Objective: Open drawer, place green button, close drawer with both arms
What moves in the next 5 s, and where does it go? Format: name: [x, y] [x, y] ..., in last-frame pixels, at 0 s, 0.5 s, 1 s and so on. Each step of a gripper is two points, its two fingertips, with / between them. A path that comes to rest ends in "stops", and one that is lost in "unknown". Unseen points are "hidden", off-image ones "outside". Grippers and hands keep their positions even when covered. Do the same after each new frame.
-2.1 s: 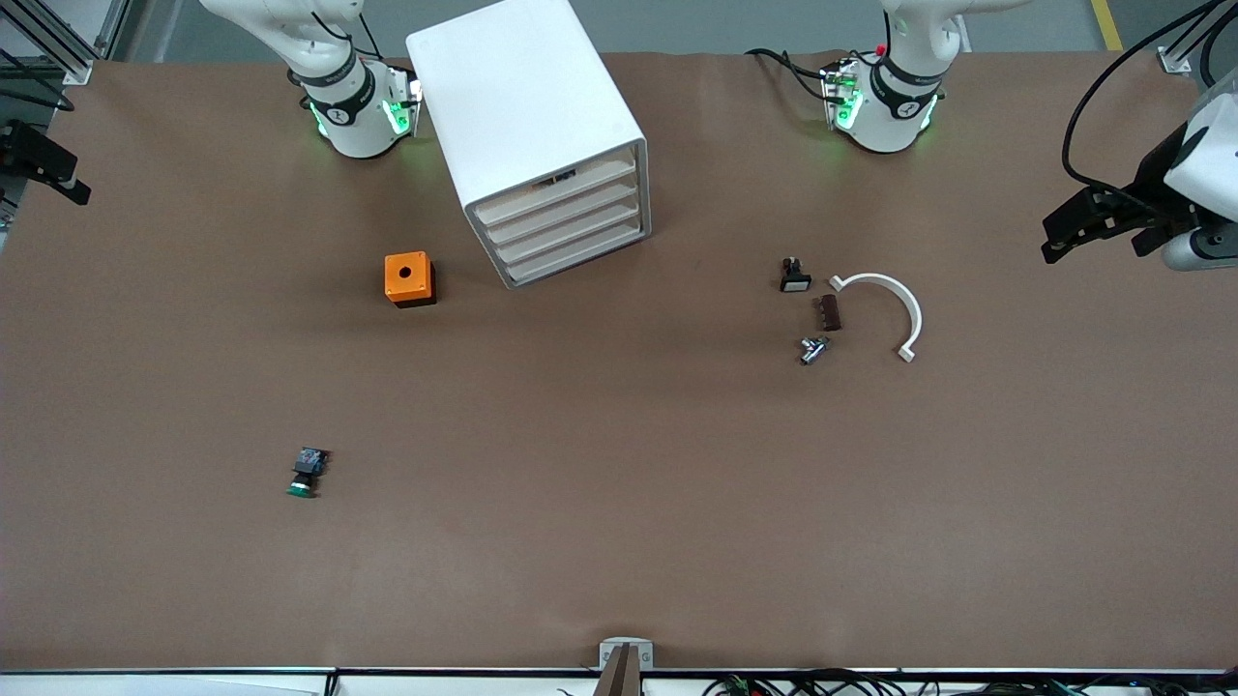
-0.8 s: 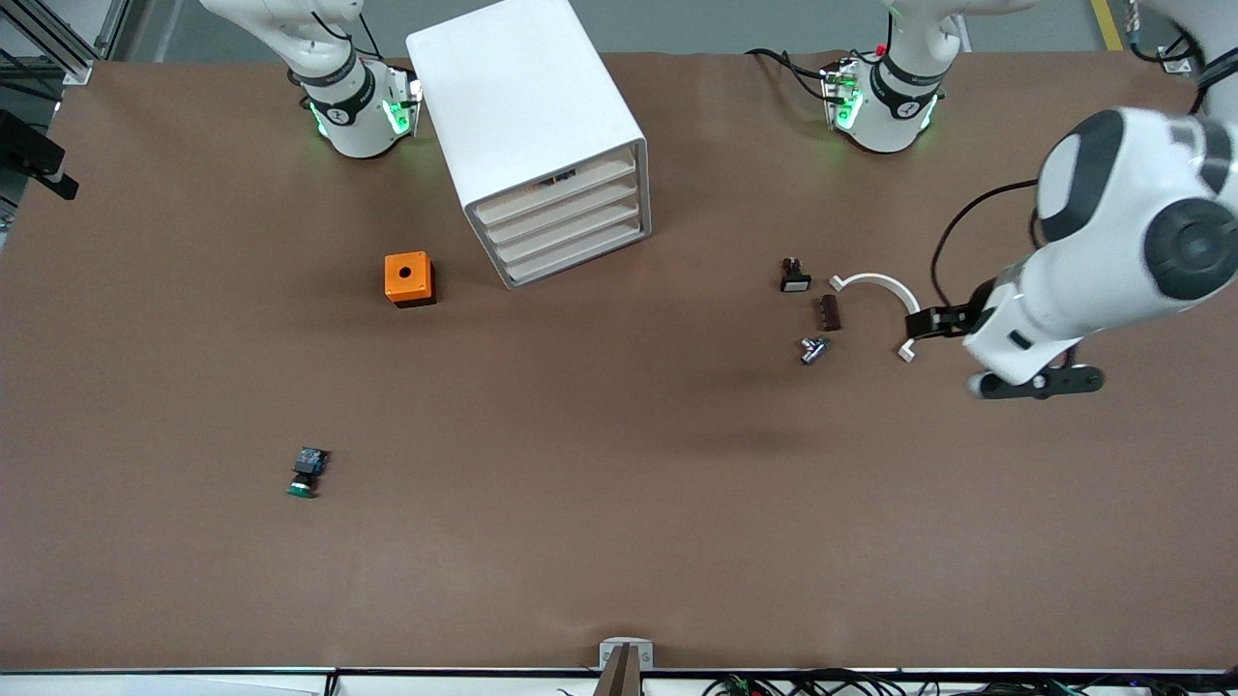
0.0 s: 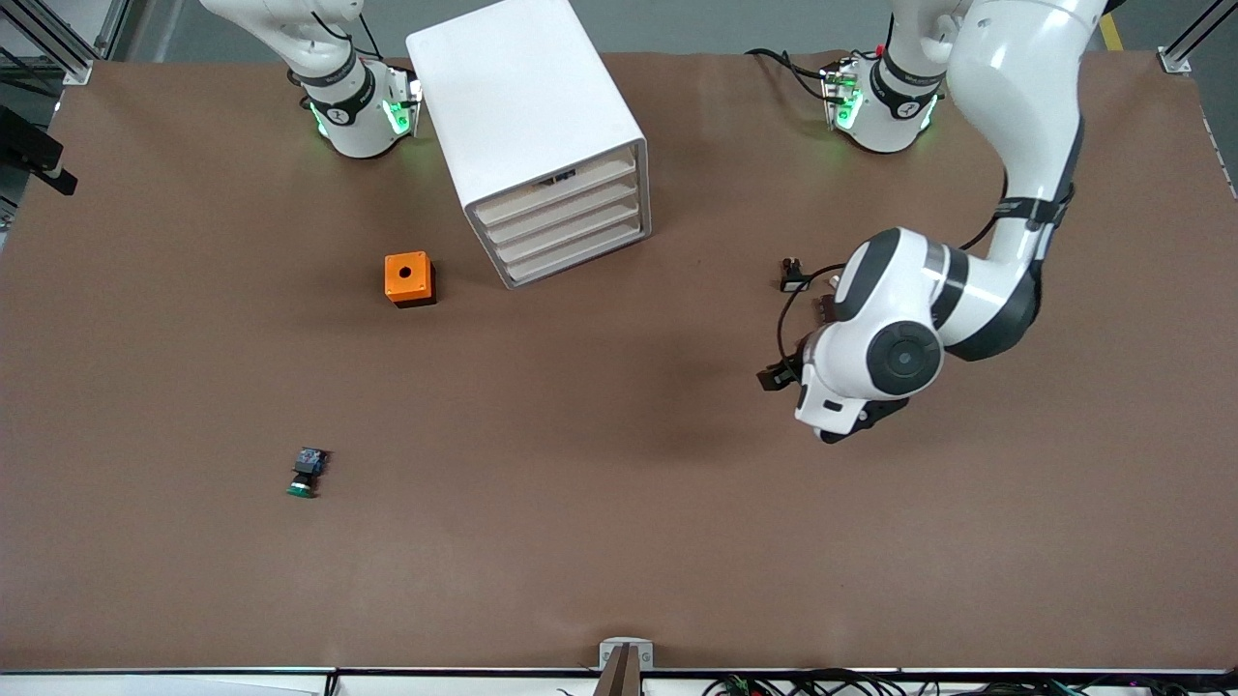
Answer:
white drawer: [545, 168] [545, 168] [545, 168] [545, 168] [545, 168] [545, 168] [545, 168] [547, 173] [562, 205] [576, 237] [583, 254]
robot's left gripper: [771, 371]/[821, 344] [725, 368]/[760, 327] [683, 346]/[701, 297] [641, 322]/[651, 274] [610, 295]/[613, 253] [590, 266]/[587, 236] [580, 255]/[574, 229] [568, 237]/[565, 222] [569, 239]/[567, 233] [599, 295]/[597, 289] [617, 329]/[616, 310]
robot's right gripper: outside/[71, 189] outside/[71, 188] outside/[68, 185] outside/[69, 184] outside/[73, 182] outside/[75, 174] outside/[64, 159] outside/[75, 165] outside/[82, 172] outside/[77, 177] outside/[79, 185]

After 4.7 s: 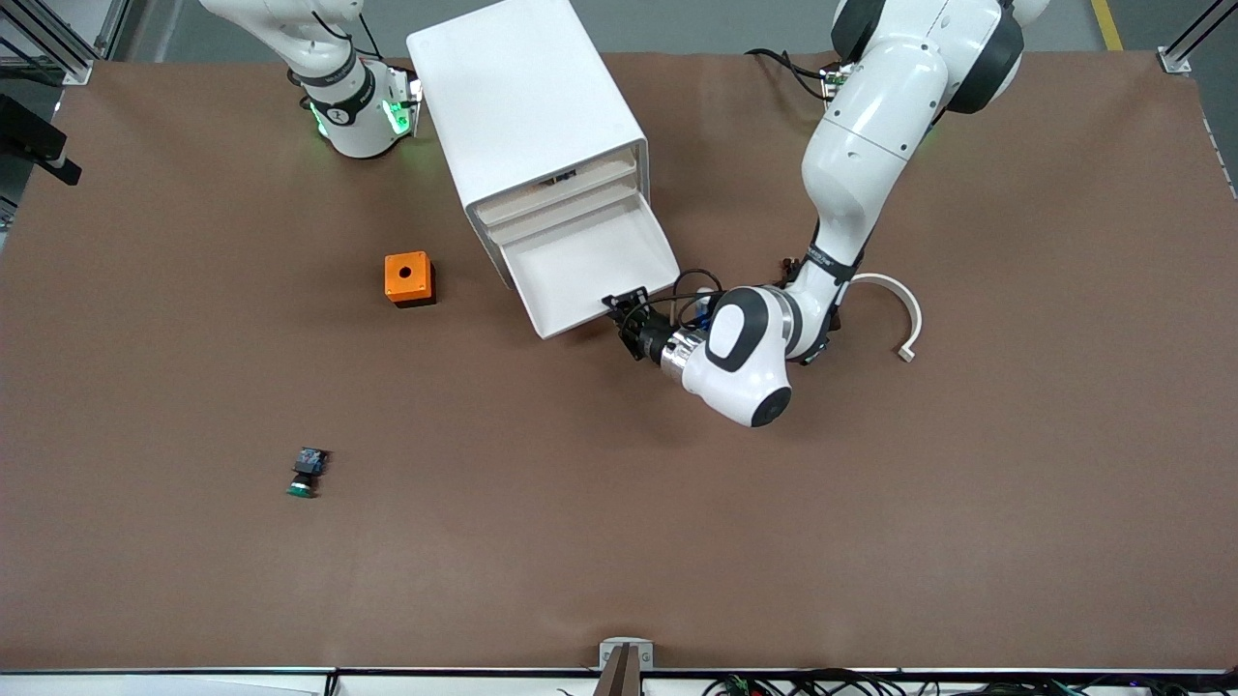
robot's left gripper: [605, 307]/[604, 300] [628, 348]/[627, 314] [700, 410]/[694, 361] [755, 434]/[757, 378] [797, 444]/[812, 384] [810, 418]/[843, 365] [853, 378]/[904, 337] [896, 344]/[956, 314] [955, 353]/[1021, 323] [999, 363]/[1068, 339] [971, 359]/[1043, 339]
robot's right gripper: outside/[76, 179] [13, 204]/[93, 205] [41, 277]/[115, 279] [65, 336]/[132, 340] [137, 419]/[192, 426] [199, 442]/[248, 454] [242, 442]/[287, 461] [274, 444]/[316, 466] [287, 447]/[326, 468] [296, 450]/[335, 468] [302, 457]/[322, 465]

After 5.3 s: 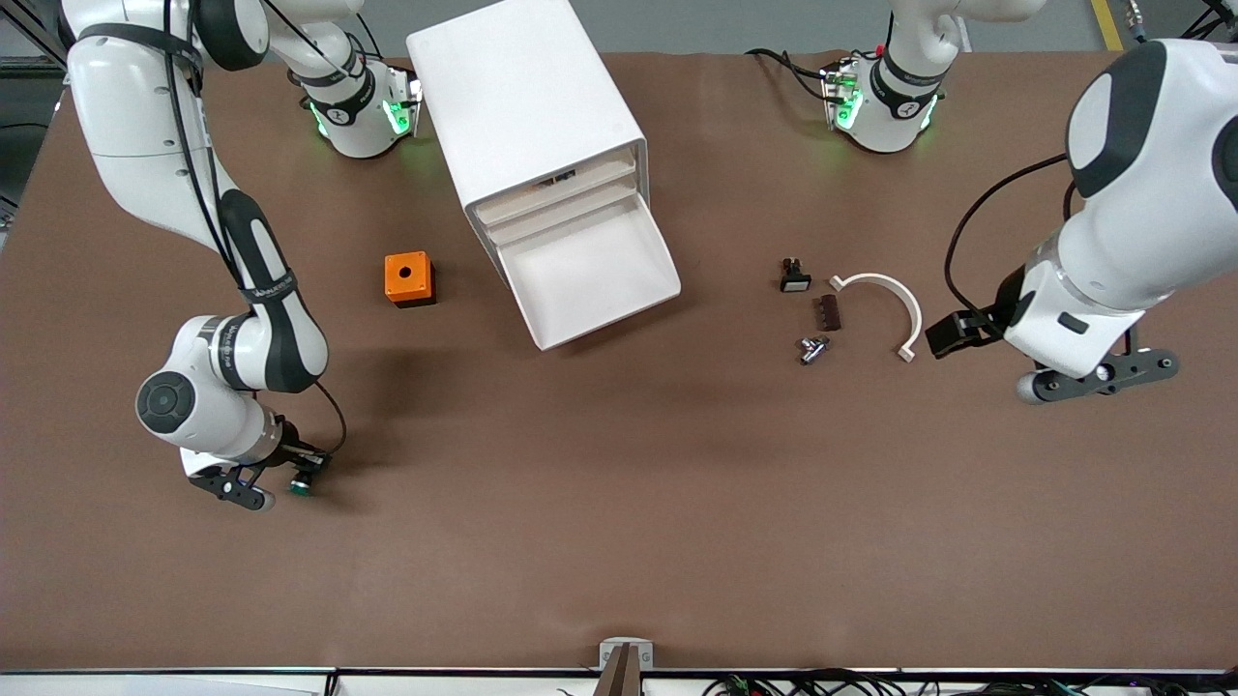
green push button: [308, 472] [304, 437] [403, 377] [539, 311] [571, 289] [590, 294] stops
robot's left gripper: [936, 351]/[1009, 336] [945, 343]/[1019, 328] [952, 331]/[1027, 316] [937, 330]/[1013, 319] [930, 340]/[1004, 329] [929, 340]/[1003, 330] [893, 372]/[963, 364] [820, 401]/[885, 398] [707, 408]/[761, 401] [648, 376]/[698, 360] [613, 345]/[659, 327]
robot's right gripper: [303, 453]/[323, 461] [309, 410]/[328, 423] [420, 350]/[436, 368] [554, 289]/[566, 308] [583, 268]/[594, 287] [598, 275]/[607, 293] [600, 274]/[613, 297] [592, 261]/[619, 304] [484, 292]/[528, 332] [301, 310]/[360, 337] [154, 305]/[221, 315]

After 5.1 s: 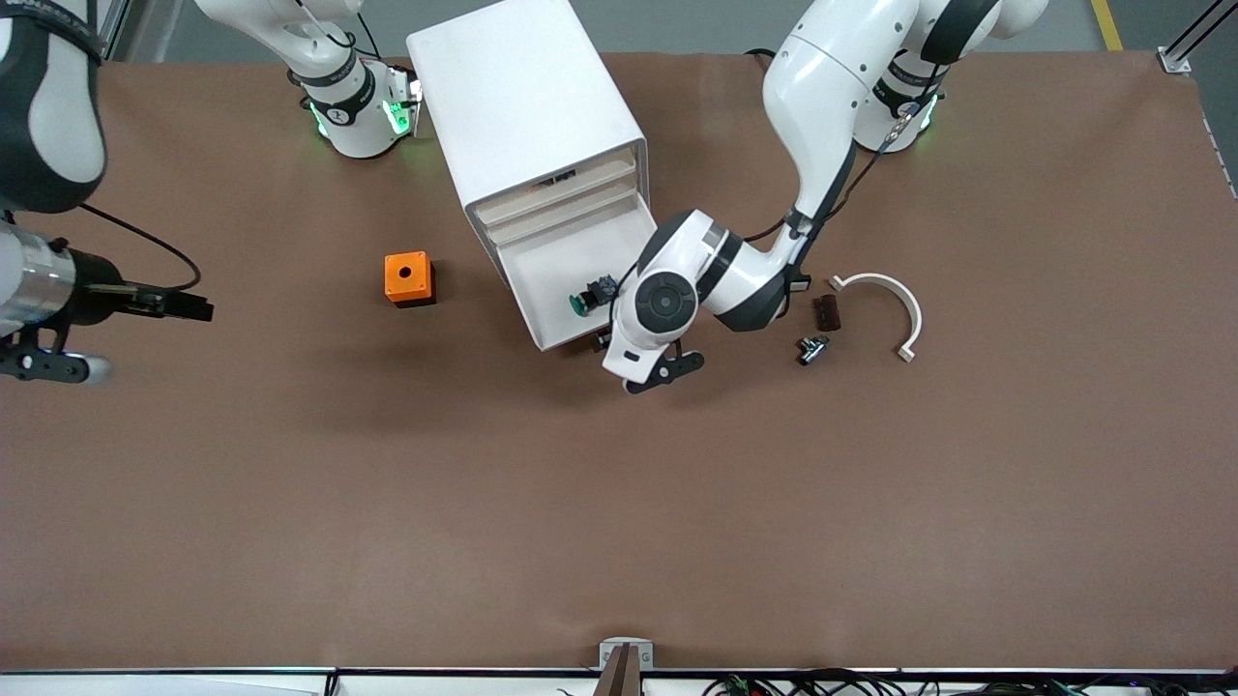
white drawer: [584, 261] [565, 220] [550, 181] [545, 168] stops
robot's left gripper: [607, 340]/[653, 321] [572, 302]/[617, 282] [547, 265]/[591, 244] [549, 263]/[592, 242] [627, 369]/[671, 339] [771, 417]/[818, 379] [894, 402]/[955, 369] [978, 359]/[1056, 343] [1055, 283]/[1145, 275] [1069, 240]/[1153, 232] [1052, 228]/[1137, 222]
robot's right gripper: [141, 304]/[208, 312] [77, 301]/[151, 305] [77, 300]/[151, 304] [76, 300]/[150, 304] [46, 292]/[126, 296] [9, 255]/[93, 261] [9, 224]/[92, 230] outside/[76, 202] [1, 193]/[84, 200] [15, 184]/[96, 191] outside/[80, 188]

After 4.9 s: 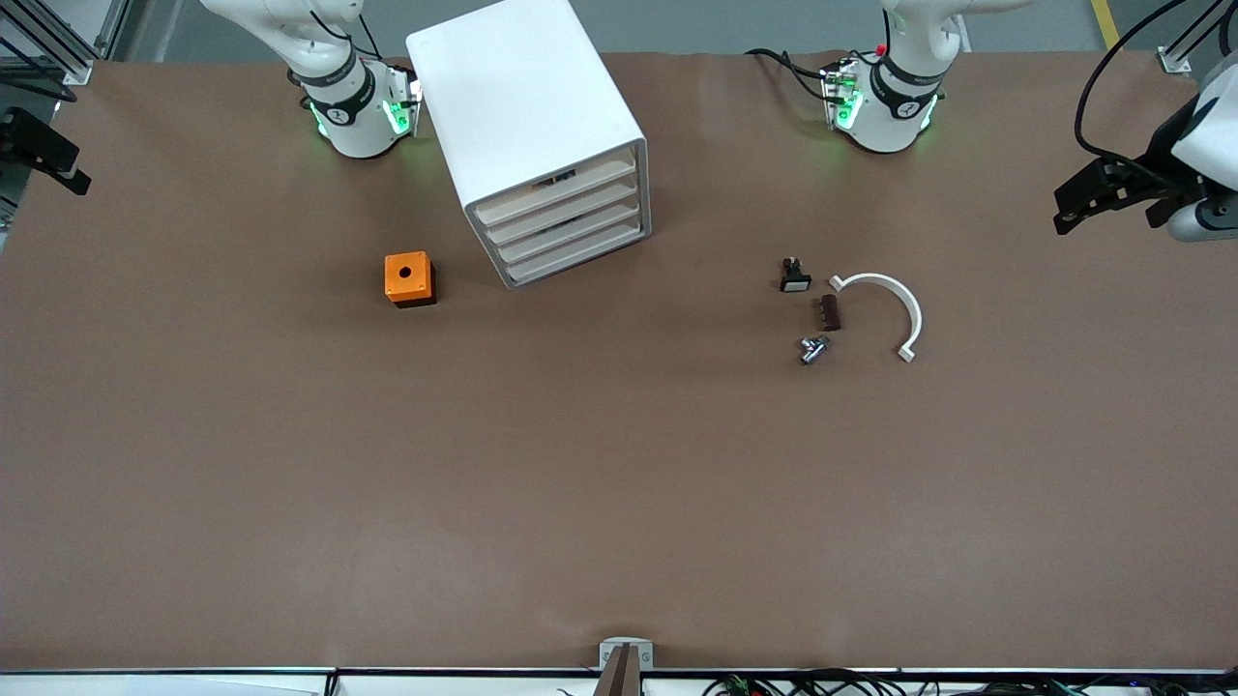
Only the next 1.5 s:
robot's left gripper: [1060, 228]/[1145, 221] [1030, 224]/[1115, 221] [1023, 216]/[1109, 213] [1023, 215]/[1109, 213]

